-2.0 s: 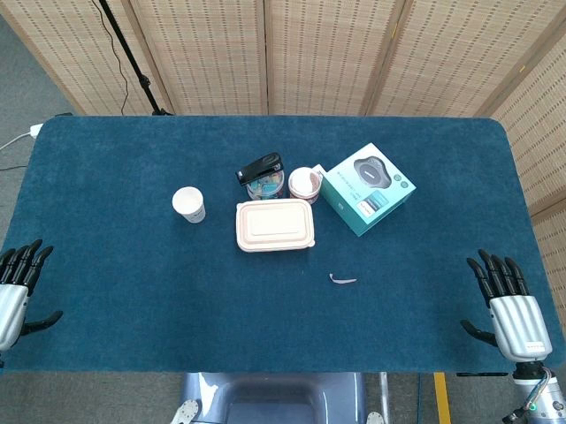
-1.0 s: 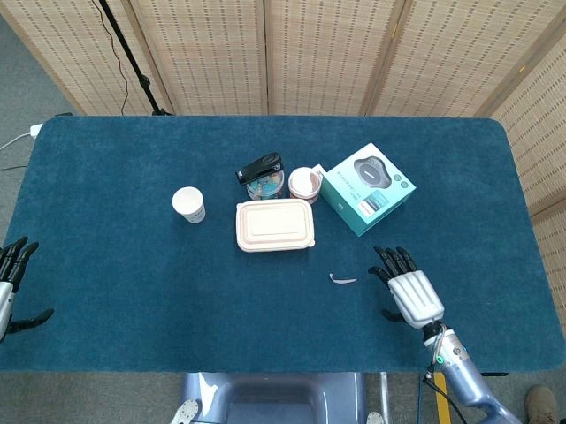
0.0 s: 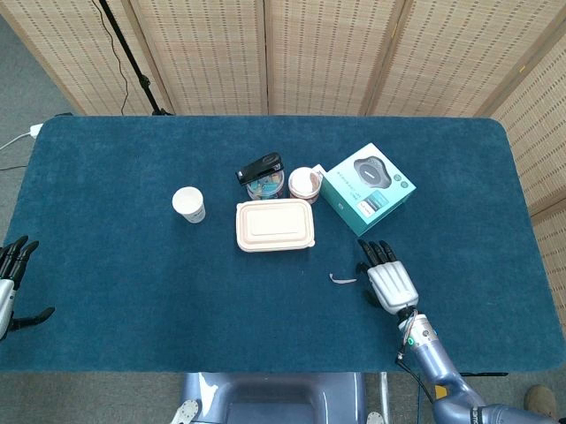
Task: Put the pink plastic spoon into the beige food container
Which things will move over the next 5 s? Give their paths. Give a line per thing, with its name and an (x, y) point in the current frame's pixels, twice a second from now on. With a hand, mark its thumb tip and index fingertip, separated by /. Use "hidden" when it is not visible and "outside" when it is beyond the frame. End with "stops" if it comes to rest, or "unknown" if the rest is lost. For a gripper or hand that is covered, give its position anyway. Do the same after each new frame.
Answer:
pink plastic spoon: (342, 280) (342, 280) (342, 280) (342, 281) (342, 283) (334, 266) (308, 243) (286, 226) hidden hidden hidden
left robot hand: (54, 308)/(38, 241) (52, 307)/(35, 240) (52, 307)/(35, 240) (51, 307)/(34, 240) (52, 307)/(35, 240) (52, 307)/(35, 241) (51, 307)/(33, 240) (49, 306)/(30, 239) (46, 305)/(25, 238) stops
right robot hand: (364, 291)/(357, 270) (360, 289)/(355, 270) (357, 284)/(354, 275) (355, 284)/(352, 277) (356, 283)/(353, 277) (349, 264)/(345, 260) (322, 240)/(318, 235) (297, 223)/(292, 217) (286, 214)/(280, 209) (283, 215)/(275, 208) (282, 227)/(259, 208)

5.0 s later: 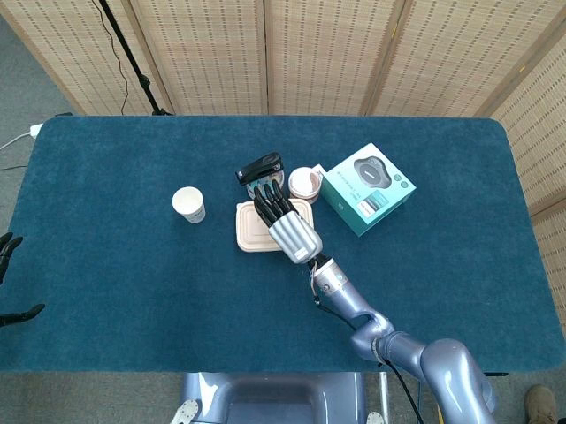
left robot hand: (44, 305)/(22, 238) (52, 302)/(36, 233) (98, 274)/(94, 204) (167, 253)/(162, 188) (232, 245)/(226, 196) (262, 244)/(254, 203) (267, 246)/(258, 209) (268, 249)/(259, 212) (270, 250)/(260, 214) stops
right robot hand: (282, 227)/(259, 208) (298, 228)/(278, 188) (380, 249)/(372, 198) (435, 284)/(442, 224) (452, 293)/(470, 231) (461, 295)/(484, 232) (463, 293)/(489, 230) (466, 291)/(494, 230) (468, 291)/(497, 229) stops

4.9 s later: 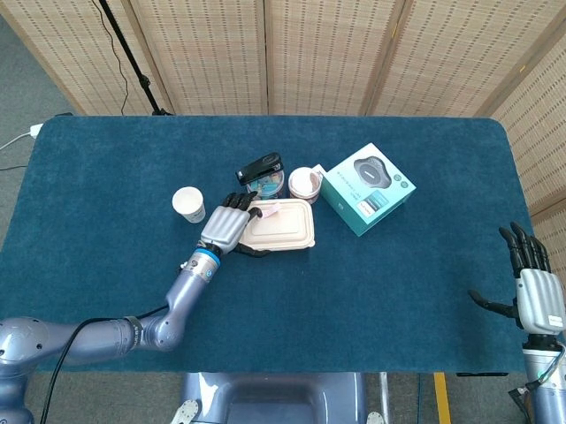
pink plastic spoon: (270, 211) (270, 212) (265, 212) (261, 210) (261, 213) (260, 215) (259, 216) stops
left robot hand: (270, 252)/(261, 216) (268, 254)/(259, 218) (265, 255)/(257, 220) (259, 254)/(250, 218) (262, 258)/(254, 221) (260, 257)/(251, 220) (256, 254)/(247, 218) (258, 254)/(249, 217) (260, 255)/(250, 219) (258, 255)/(248, 220) (255, 256)/(245, 221)

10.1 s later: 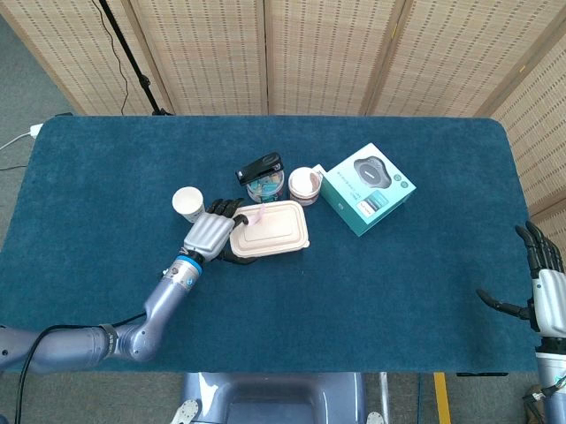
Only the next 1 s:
left robot hand: (256, 258)/(247, 223) (231, 247)/(223, 194) (119, 257)/(111, 190)
right robot hand: (478, 290)/(516, 226) (475, 291)/(513, 227) (468, 298)/(499, 232)

